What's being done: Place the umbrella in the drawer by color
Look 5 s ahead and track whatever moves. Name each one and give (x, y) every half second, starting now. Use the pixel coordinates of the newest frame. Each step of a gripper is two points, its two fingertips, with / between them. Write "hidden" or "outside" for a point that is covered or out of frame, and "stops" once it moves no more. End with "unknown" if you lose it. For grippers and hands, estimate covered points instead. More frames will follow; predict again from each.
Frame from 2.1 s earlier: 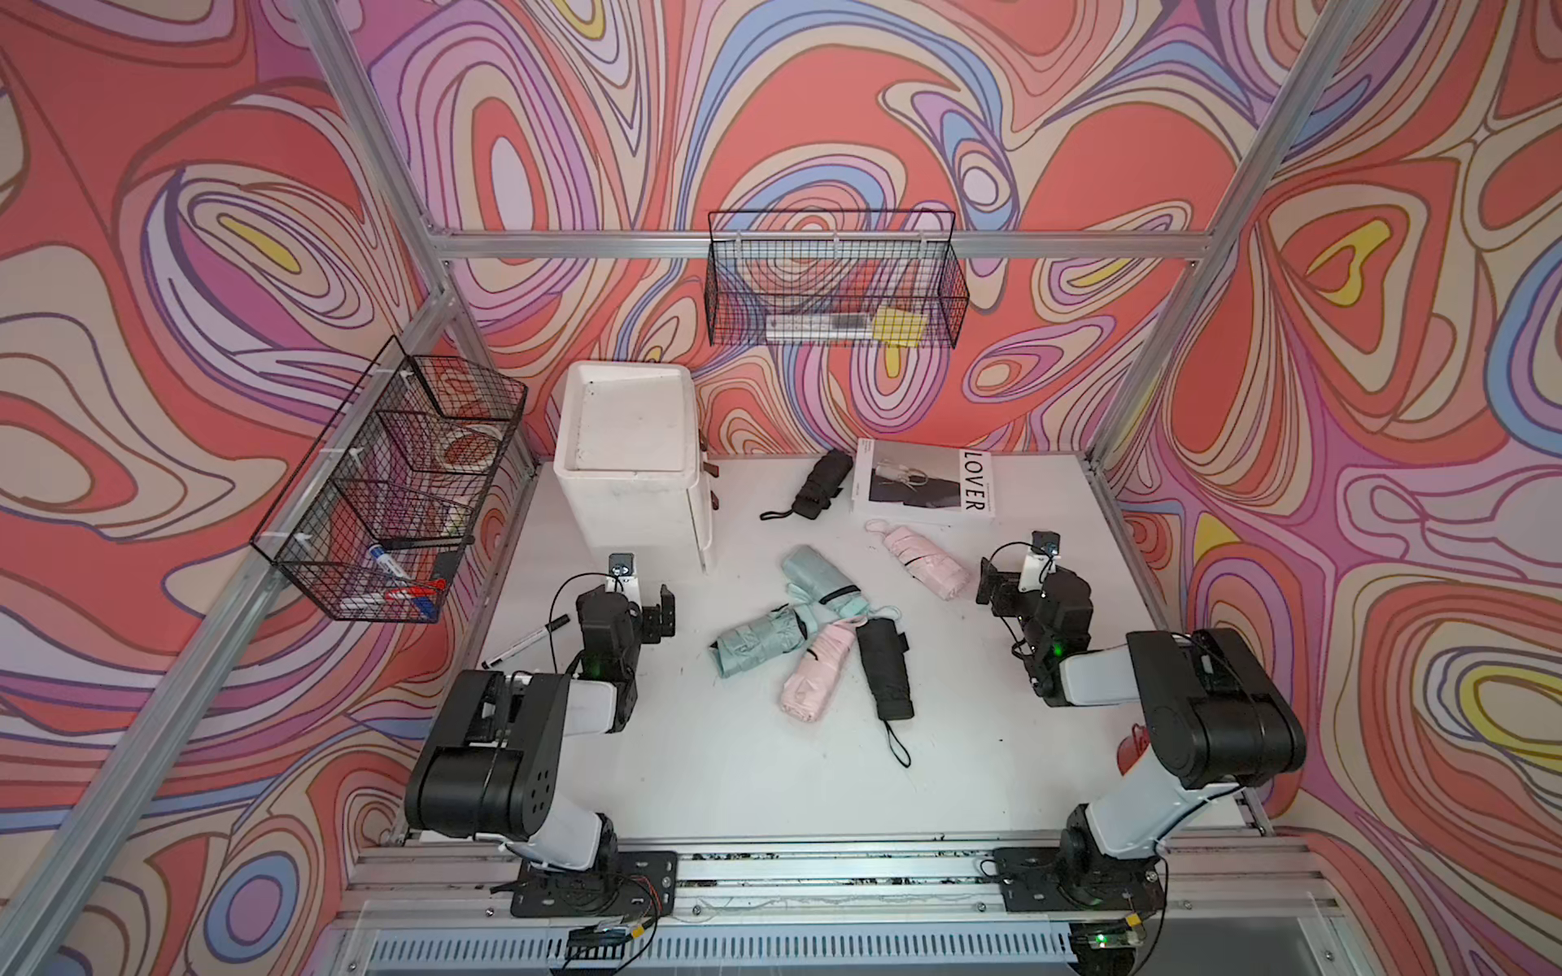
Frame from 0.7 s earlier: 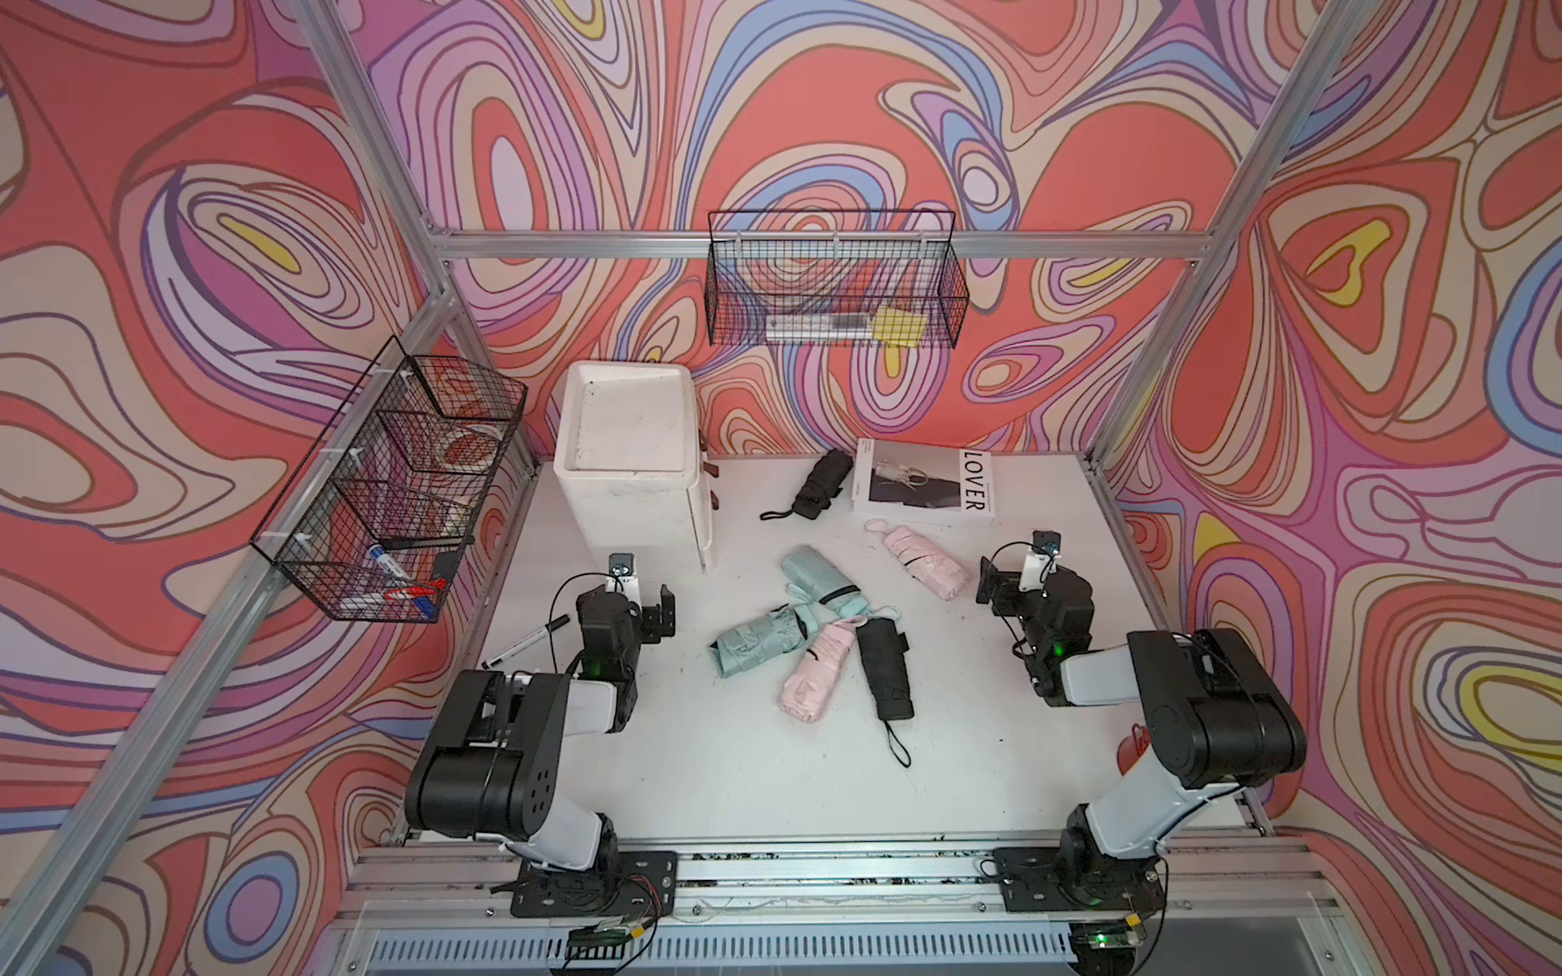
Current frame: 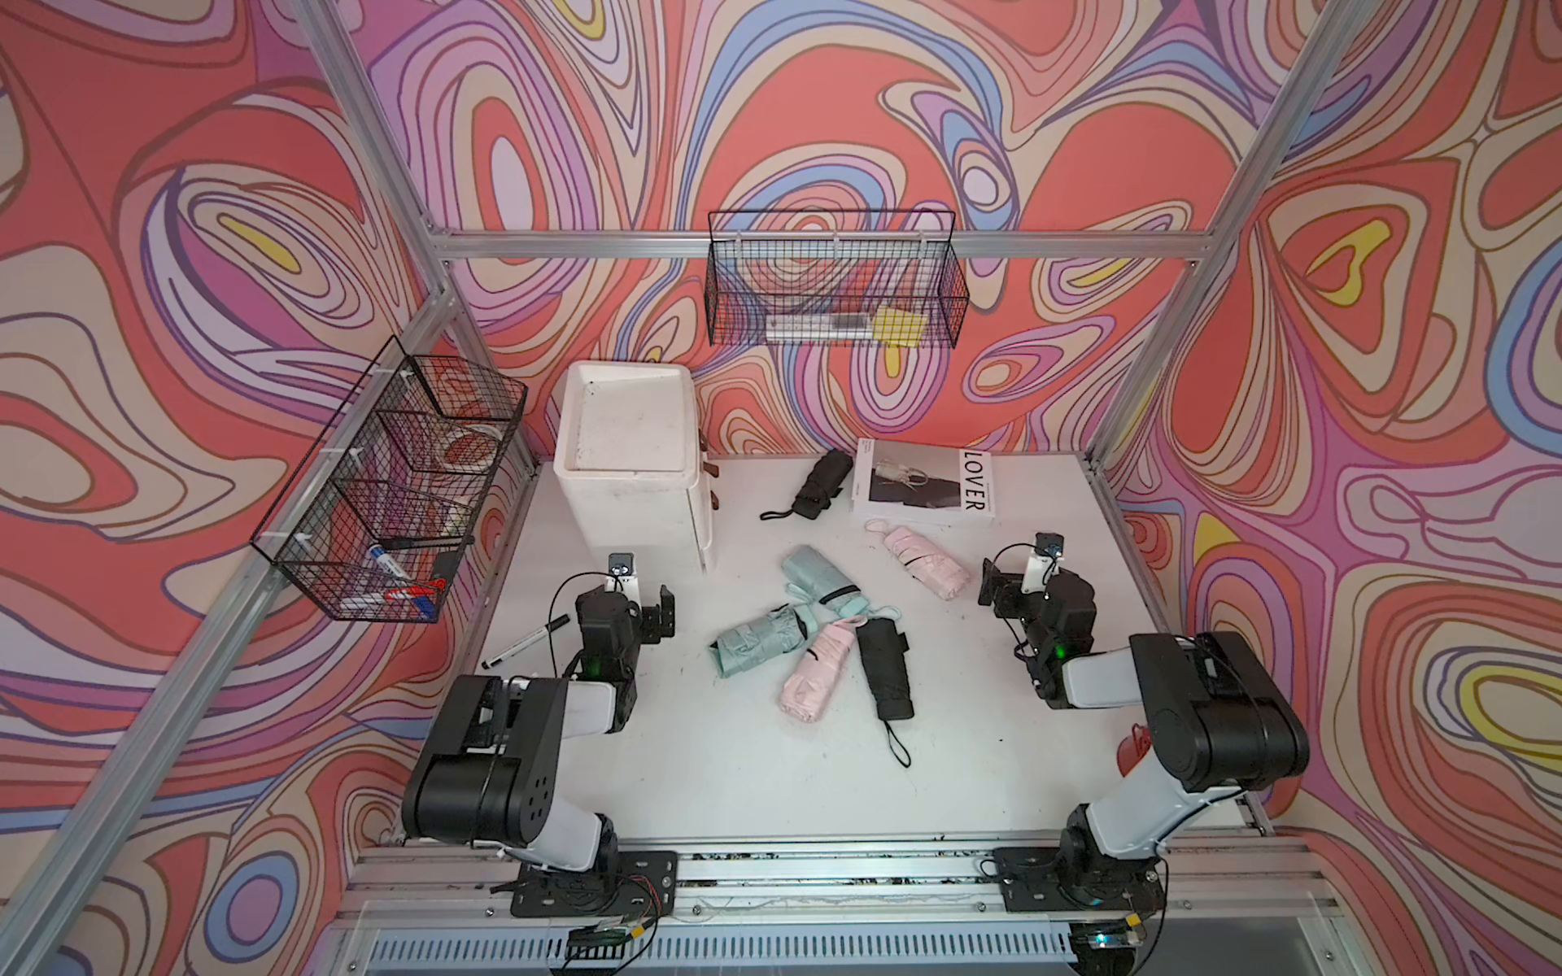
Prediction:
white drawer cabinet: (634, 466) (634, 466) (634, 466) (634, 466) (634, 466) (634, 466) (641, 475) (670, 502) (689, 514) stops
robot's left gripper: (605, 588)/(664, 589) (592, 563)/(653, 550) (588, 585)/(637, 546) (580, 562)/(608, 502) (582, 528)/(601, 470) (580, 506)/(599, 459) (580, 498)/(587, 480) (560, 507)/(569, 499) (577, 488)/(589, 485) stops
robot's right gripper: (985, 562)/(1041, 565) (1030, 527)/(1088, 548) (1010, 538)/(1059, 558) (924, 568)/(965, 570) (881, 596)/(914, 575) (877, 599)/(911, 578) (878, 598)/(913, 578) (883, 595)/(919, 575) (876, 594)/(914, 577) (829, 602)/(872, 587) (722, 580)/(761, 566)

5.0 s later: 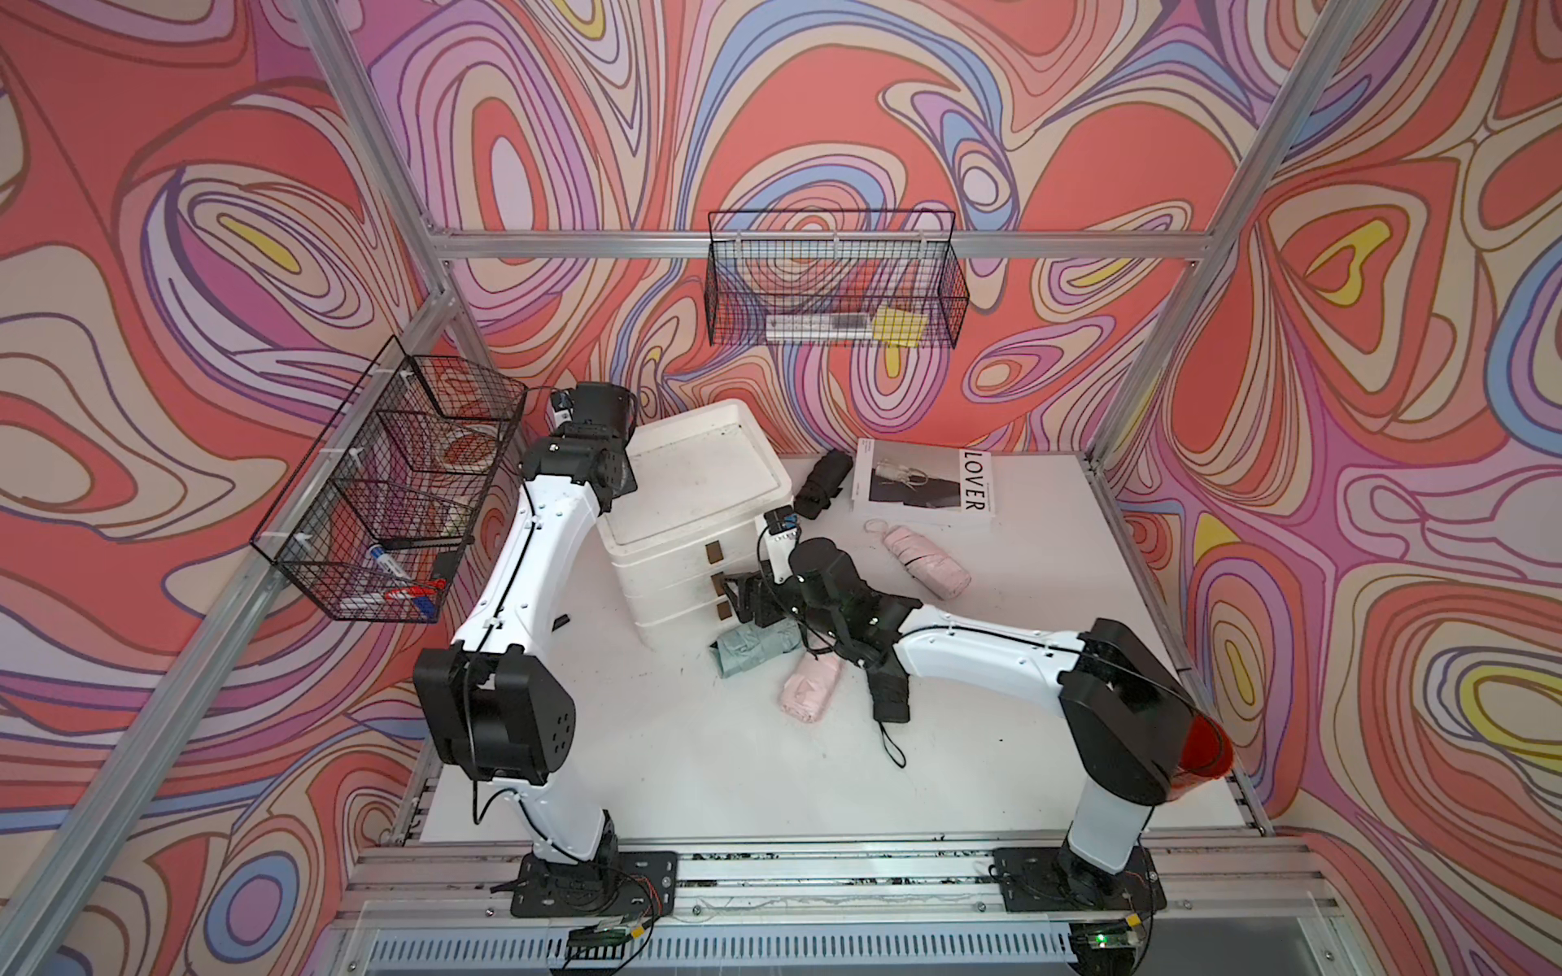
robot's left gripper: (581, 484)/(594, 481) (583, 491)/(595, 486) (583, 491)/(596, 486) (583, 491)/(595, 486) (582, 491)/(594, 486) (582, 487)/(594, 482) (585, 476)/(598, 472) (583, 478)/(600, 470) (580, 483)/(622, 465) (590, 471)/(634, 457) (593, 468)/(636, 455)
robot's right gripper: (723, 581)/(761, 566) (708, 568)/(744, 560) (714, 558)/(737, 553) (723, 564)/(724, 563) (739, 609)/(740, 608) (742, 634)/(743, 633) (742, 661)/(764, 650) (782, 668)/(830, 650) (811, 665)/(856, 663) (805, 668)/(844, 676) (820, 665)/(840, 672)

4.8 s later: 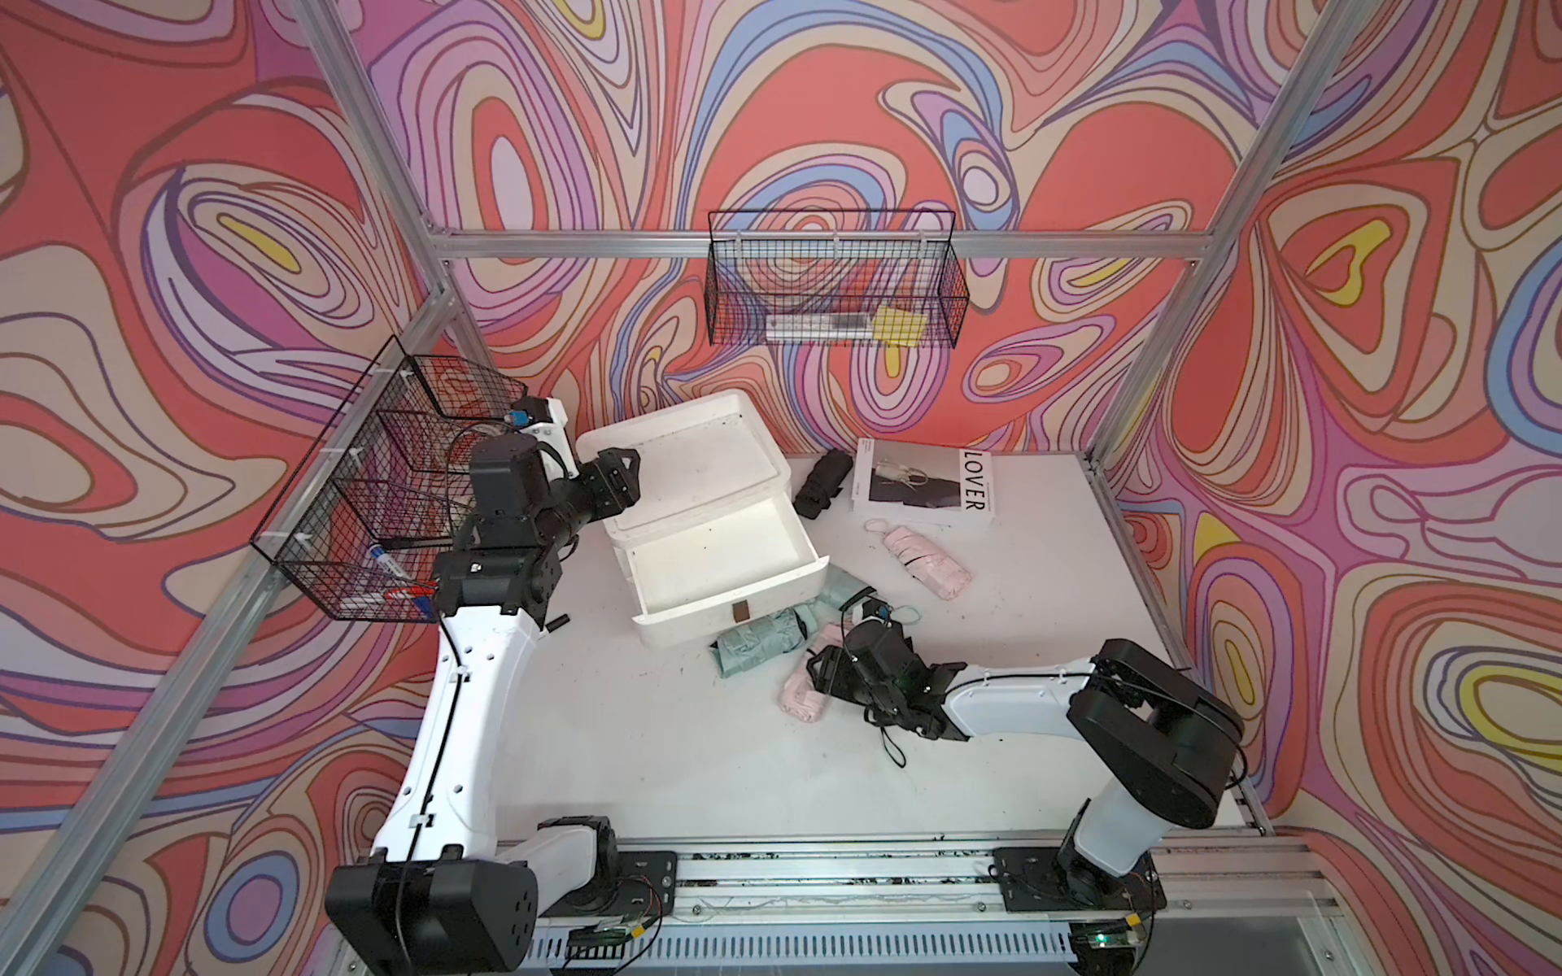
pink folded umbrella: (818, 671) (831, 671) (887, 636) (906, 603) (876, 588) (817, 545) hidden hidden hidden hidden (739, 547)
robot's left gripper: (593, 469)/(636, 455) (598, 469)/(640, 455) (648, 467)/(691, 462) (838, 552)/(873, 602) (881, 598)/(889, 613) (825, 564)/(836, 581) (753, 511)/(758, 529) (740, 543)/(743, 562) (729, 532)/(739, 581) (716, 504)/(761, 557) (707, 527)/(778, 562)
robot's right gripper: (809, 665)/(840, 674) (830, 660)/(832, 661) (897, 619)/(901, 619) (924, 600)/(926, 598) (892, 590)/(894, 588) (923, 587)/(952, 568) (911, 601)/(946, 583) (910, 604)/(946, 586) (908, 604)/(944, 587) (903, 595)/(945, 583) (894, 542)/(943, 536)

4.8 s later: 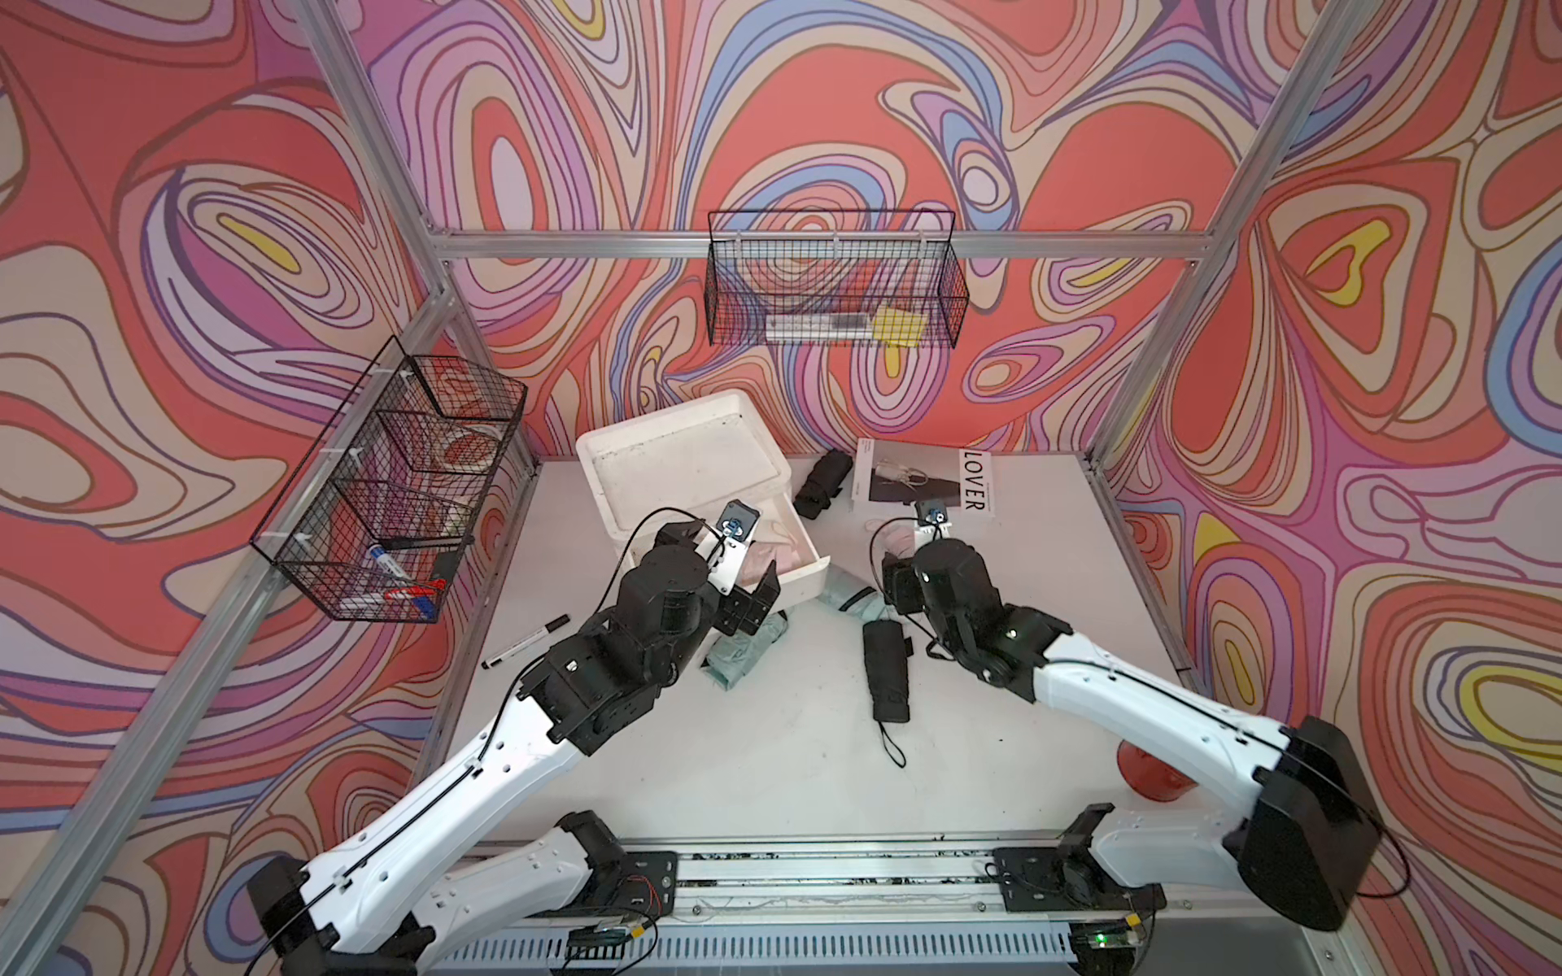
pink folded umbrella: (925, 559) (929, 561) (936, 561) (941, 560) (940, 565) (938, 554) (925, 540) (904, 532) (850, 531) (826, 529) (833, 533)
robot's left gripper: (703, 522)/(771, 562) (700, 527)/(773, 556) (696, 526)/(770, 554) (694, 525)/(769, 553) (697, 526)/(771, 553) (691, 525)/(766, 552) (703, 527)/(776, 556) (761, 541)/(823, 582) (804, 565)/(855, 609) (804, 571)/(834, 593) (804, 571)/(813, 577)
robot's right gripper: (888, 556)/(938, 548) (904, 541)/(951, 535) (914, 561)/(956, 555) (913, 559)/(953, 553) (916, 563)/(937, 561) (916, 559)/(937, 560) (931, 524)/(951, 530) (890, 519)/(907, 521) (836, 519)/(851, 516) (808, 529)/(820, 524) (810, 528)/(824, 523)

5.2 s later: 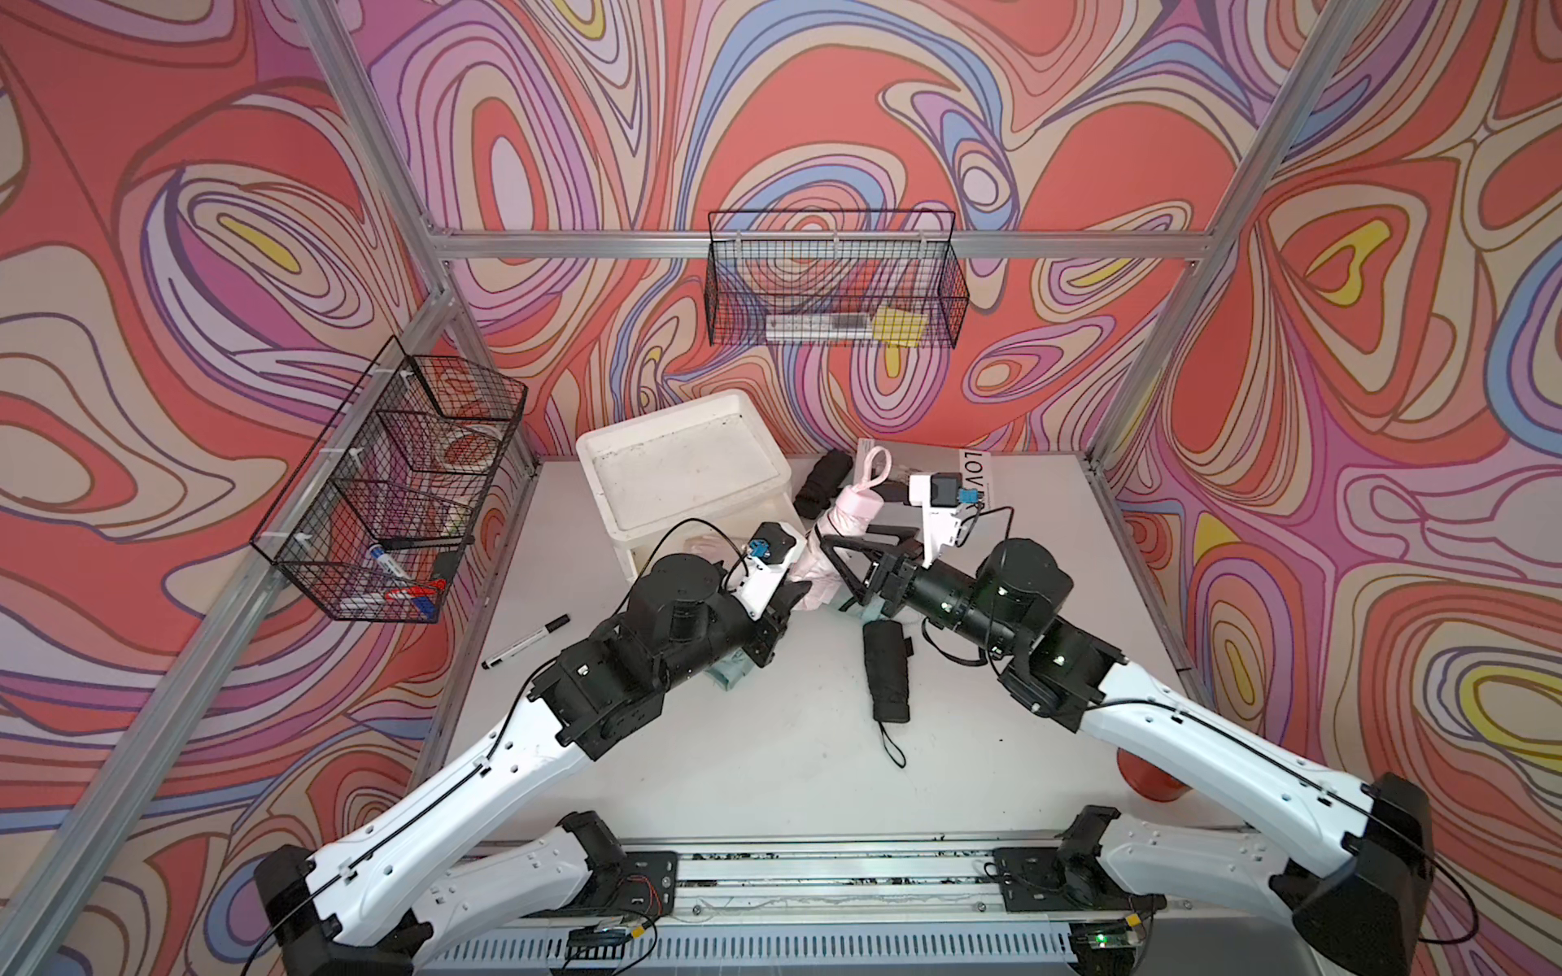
pink folded umbrella: (832, 537) (786, 556) (757, 559) (757, 565) (748, 570) (740, 573) (725, 578) stops
robot's left gripper: (797, 574)/(806, 582) (736, 564)/(741, 576) (700, 567)/(701, 579) (699, 553)/(709, 603) (722, 522)/(741, 577) (719, 523)/(744, 574) (692, 518)/(721, 565) (690, 491)/(733, 532) (590, 444)/(672, 462) (510, 464)/(589, 456) (568, 488)/(617, 471)
robot's right gripper: (822, 541)/(846, 529) (891, 575)/(933, 563) (884, 591)/(926, 577) (884, 588)/(927, 574) (883, 589)/(926, 575) (883, 589)/(926, 575) (883, 590)/(926, 575) (890, 588)/(933, 572) (848, 596)/(886, 574) (815, 616)/(848, 592) (778, 639)/(811, 614)

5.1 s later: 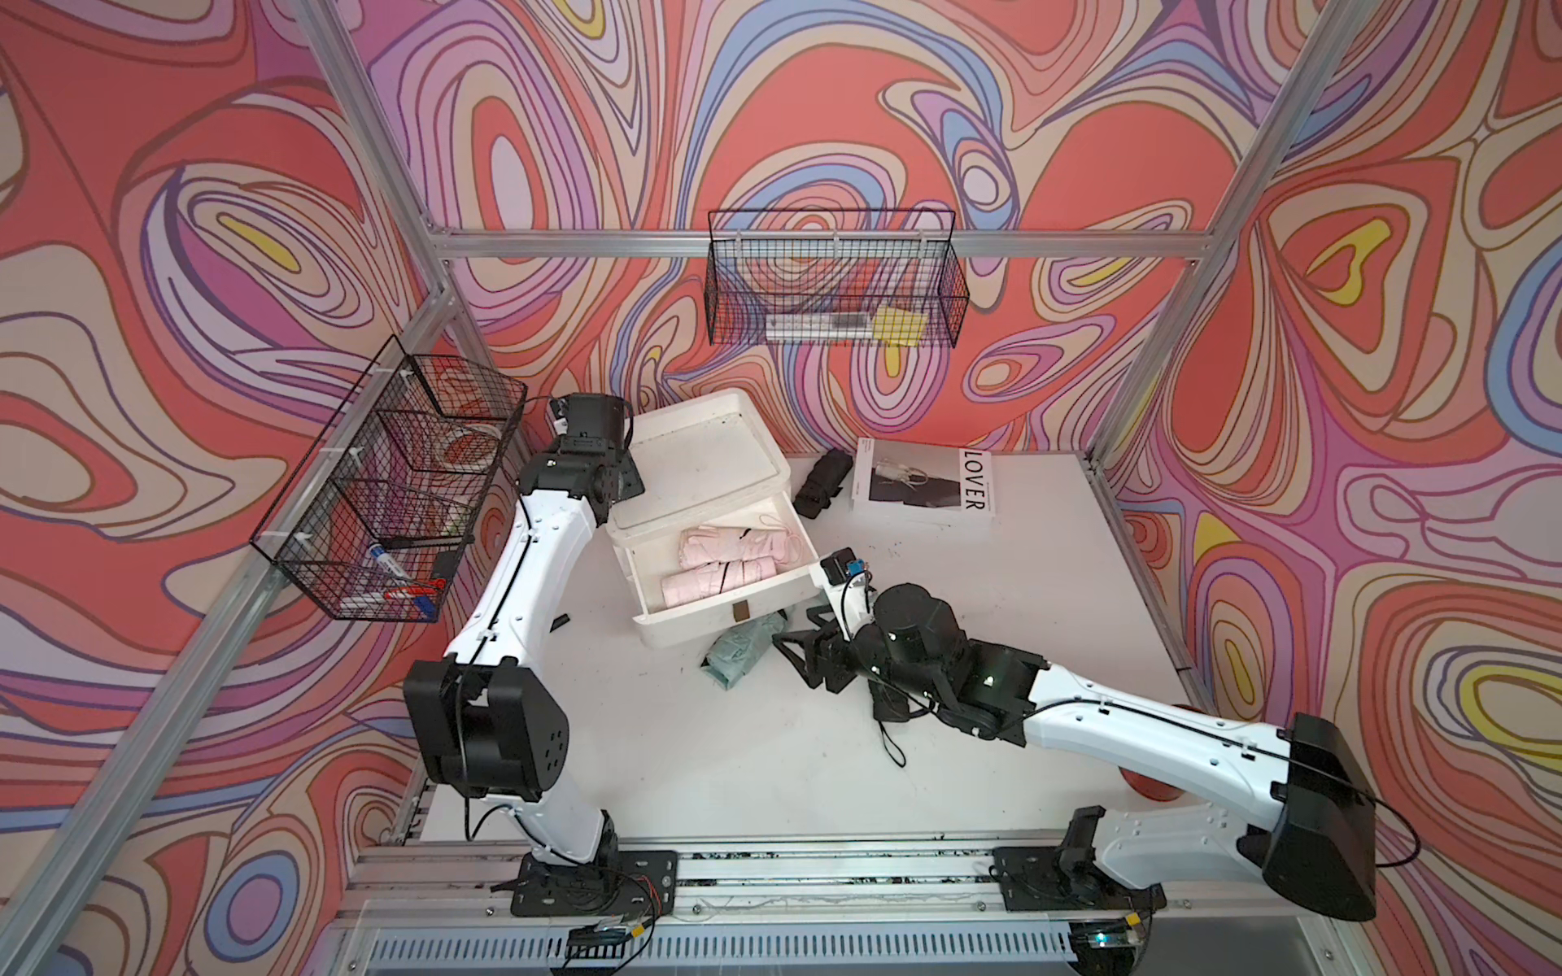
white drawer cabinet: (700, 517) (703, 515) (705, 508) (688, 488) (704, 498) (709, 500) stops
pink folded umbrella: (739, 547) (742, 544) (747, 532) (725, 510) (741, 520) (746, 523) (742, 520) (737, 519) (737, 516) (737, 515) hidden
pink folded umbrella: (720, 578) (725, 578) (735, 566) (715, 542) (731, 552) (734, 553) (731, 548) (730, 546) (730, 543) stops
robot's left gripper: (573, 491)/(618, 475) (595, 493)/(607, 487) (597, 495)/(608, 489) (583, 492)/(594, 484) (603, 497)/(615, 489) (605, 496)/(617, 489) (608, 489)/(620, 482) stops
robot's right gripper: (775, 639)/(808, 615) (753, 642)/(785, 626) (730, 614)/(764, 597) (707, 594)/(741, 576) (730, 601)/(762, 589) (729, 603)/(762, 585) (750, 587)/(771, 571) (763, 576)/(764, 576) (748, 580)/(768, 569) (758, 566)/(759, 565) (768, 545)/(769, 544)

